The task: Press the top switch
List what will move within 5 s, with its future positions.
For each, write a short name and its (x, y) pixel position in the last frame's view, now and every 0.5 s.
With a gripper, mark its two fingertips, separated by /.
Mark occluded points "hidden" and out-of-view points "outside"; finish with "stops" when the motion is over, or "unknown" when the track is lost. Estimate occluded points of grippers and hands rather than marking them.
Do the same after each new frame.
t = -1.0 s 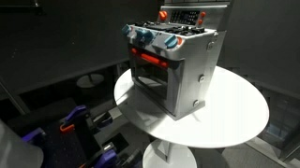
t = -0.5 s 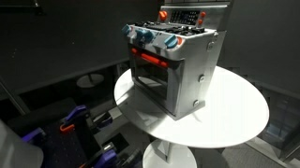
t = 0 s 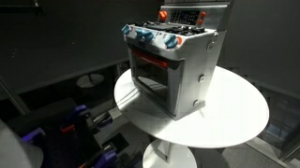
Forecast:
black robot gripper: outside outside (177, 7)/(195, 3) (181, 8)/(199, 5) (185, 8)/(202, 7) (195, 15)/(211, 16) (199, 18)/(215, 18) (201, 19)/(217, 20) (201, 19)/(217, 20) (198, 16)/(214, 17) (188, 9)/(205, 7)

